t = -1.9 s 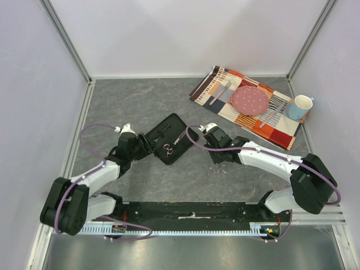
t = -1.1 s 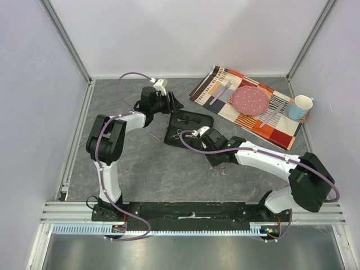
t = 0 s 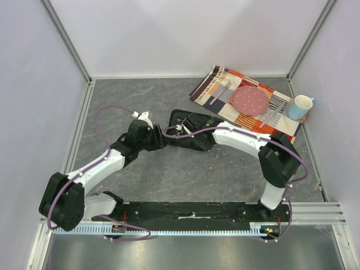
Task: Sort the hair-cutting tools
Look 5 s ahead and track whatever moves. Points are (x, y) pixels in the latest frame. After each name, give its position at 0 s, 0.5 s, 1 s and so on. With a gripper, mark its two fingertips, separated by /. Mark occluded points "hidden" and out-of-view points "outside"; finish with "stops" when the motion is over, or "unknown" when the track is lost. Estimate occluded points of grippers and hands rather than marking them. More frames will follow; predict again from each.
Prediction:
black zip tool case: (190, 130) (189, 130) (189, 130) (189, 130) (189, 130) (189, 130) (189, 130) (189, 130) (189, 130) (184, 140) (179, 152)
silver thinning scissors: (214, 152) (214, 158) (211, 162) (210, 163) (212, 160) (214, 157) (214, 156) (211, 153) (204, 149) (199, 158) (196, 171)
robot's left gripper: (160, 143)/(169, 141) (158, 146)/(166, 144) (157, 148)/(166, 146) (156, 148)/(165, 146) (156, 149)/(164, 147) (155, 148)/(164, 147) (156, 148)/(164, 146) (155, 148)/(164, 147) (155, 149)/(163, 147) (155, 149)/(163, 148) (151, 156)/(160, 154)
robot's right gripper: (211, 146)/(211, 146) (210, 152)/(210, 152) (205, 159)/(205, 159) (204, 155)/(204, 155) (209, 145)/(209, 145) (210, 149)/(210, 149) (209, 150)/(209, 150) (205, 149)/(205, 149) (199, 146)/(199, 146) (196, 149)/(196, 149) (188, 169)/(188, 169)

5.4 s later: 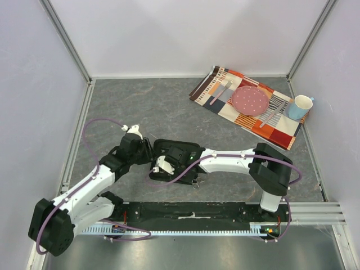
silver thinning scissors: (193, 181) (192, 181) (191, 180) (190, 180) (188, 179) (185, 179) (183, 179) (182, 179) stops
robot's left gripper: (149, 156)/(156, 154) (150, 161)/(151, 161) (150, 168)/(151, 168) stops
robot's right gripper: (186, 179)/(186, 179) (188, 177)/(188, 177) (188, 177)/(188, 177) (184, 179)/(184, 179) (182, 180)/(183, 177) (188, 175)/(190, 169) (197, 183)/(200, 176) (192, 183)/(195, 177) (194, 183)/(197, 177) (194, 183)/(195, 180) (191, 182)/(193, 179)

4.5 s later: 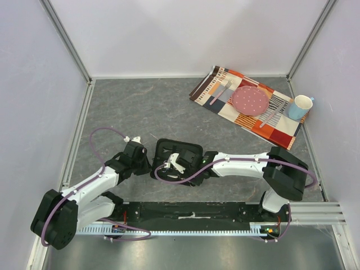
black zip tool case: (177, 162) (176, 162) (176, 161) (175, 160) (174, 159) (173, 157) (173, 154) (171, 150) stops
long silver scissors: (175, 168) hidden hidden hidden hidden hidden hidden hidden hidden (171, 154) (171, 154)
silver thinning scissors: (180, 178) (180, 177) (179, 177) (179, 176) (179, 174) hidden hidden hidden (177, 160) stops
black hair clip: (175, 152) hidden hidden hidden hidden hidden hidden hidden hidden (164, 139) (164, 139)
robot's left gripper: (150, 169)/(152, 169) (150, 169)/(152, 168) (150, 168)/(152, 168) (150, 168)/(151, 168) (150, 168)/(151, 168) (150, 168)/(151, 168) (150, 169)/(152, 168) (152, 166)/(153, 165) (150, 162)/(153, 162) (146, 160)/(151, 159) (145, 160)/(148, 159)
robot's right gripper: (194, 183)/(195, 180) (191, 182)/(193, 179) (186, 181)/(188, 178) (185, 177)/(187, 174) (185, 175)/(186, 172) (186, 172)/(186, 169) (187, 167)/(187, 164) (183, 160)/(183, 157) (190, 151)/(192, 144) (197, 124)/(204, 122) (183, 122)/(186, 121)

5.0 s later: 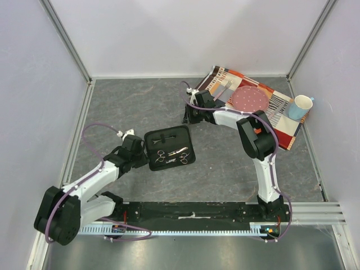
black zip tool case: (170, 148) (173, 154) (174, 157) stops
long silver scissors: (171, 154) (171, 159) stops
silver thinning scissors: (177, 160) (175, 168) (174, 172) stops
black hair clip: (164, 139) (171, 144) (175, 146) (175, 146) hidden hidden hidden hidden (175, 146) stops
robot's left gripper: (146, 160)/(148, 160) (148, 155)/(149, 155) (149, 153)/(150, 152) (150, 154)/(151, 153) (149, 154)/(151, 154) (149, 155)/(150, 155) (149, 155)/(150, 155) (148, 156)/(150, 155) (148, 156)/(150, 156) (148, 155)/(150, 155) (151, 144)/(152, 144)
robot's right gripper: (182, 122)/(185, 122) (193, 138)/(194, 137) (207, 140)/(213, 138) (188, 164)/(198, 155) (183, 172)/(196, 160) (181, 169)/(193, 158) (181, 169)/(193, 158) (181, 168)/(192, 159) (182, 167)/(189, 161) (181, 166)/(190, 159) (189, 155)/(196, 151)

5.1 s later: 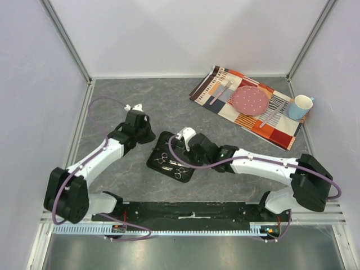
black zip tool case: (174, 157) (174, 157) (174, 157) (174, 155) (181, 152) (186, 155) stops
long silver scissors: (172, 161) (172, 162) (173, 162) (178, 160) (188, 154) stops
silver thinning scissors: (174, 171) hidden hidden (187, 163) (197, 151) (194, 148) stops
black hair clip: (175, 146) (175, 146) (174, 147) (167, 147) (172, 148) (174, 157) stops
robot's left gripper: (155, 136)/(155, 136) (174, 123)/(174, 123) (174, 132)/(174, 132) (161, 138)/(161, 138) (163, 148)/(163, 148) (170, 161)/(170, 161) (154, 160)/(161, 158) (156, 149)/(163, 146) (162, 147)/(168, 144) (167, 140)/(167, 140) (166, 141)/(166, 141)
robot's right gripper: (190, 160)/(190, 160) (179, 195)/(179, 195) (176, 188)/(176, 188) (195, 169)/(195, 169) (206, 152)/(206, 152) (204, 143)/(204, 143) (210, 145)/(217, 142) (210, 149)/(218, 145) (210, 151)/(217, 148) (209, 153)/(215, 151) (195, 158)/(195, 158)

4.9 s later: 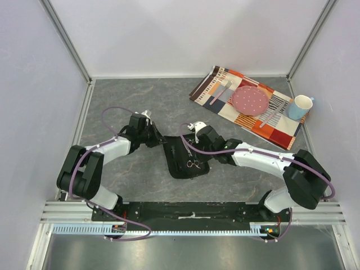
black zip tool case: (186, 156) (183, 157) (182, 157) (182, 157) (182, 158) (183, 160) (182, 156) (182, 155) (180, 155) (179, 155) (177, 155)
long silver scissors: (190, 155) (185, 156) (182, 157) (182, 157) (182, 157) (183, 160) (182, 155) (183, 154) (181, 154) stops
silver thinning scissors: (196, 147) hidden hidden hidden hidden hidden (190, 148) (190, 148) (189, 148) stops
black hair clip: (175, 157) (172, 159) (171, 159) (171, 159) (172, 159) (172, 161) (171, 157) (172, 156) (170, 155) (168, 155) (167, 155)
robot's left gripper: (166, 141)/(166, 141) (163, 141)/(163, 141) (163, 140)/(163, 140) (163, 140)/(163, 140) (164, 139)/(164, 139) (165, 142)/(165, 142) (164, 137)/(164, 137) (166, 135)/(167, 135) (164, 134)/(176, 133) (156, 126)/(163, 125) (151, 150)/(151, 150)
robot's right gripper: (197, 157)/(197, 157) (186, 166)/(186, 166) (181, 170)/(181, 170) (180, 171)/(180, 171) (181, 174)/(181, 174) (183, 179)/(183, 179) (194, 168)/(199, 166) (205, 152)/(205, 152) (198, 155)/(198, 155) stops

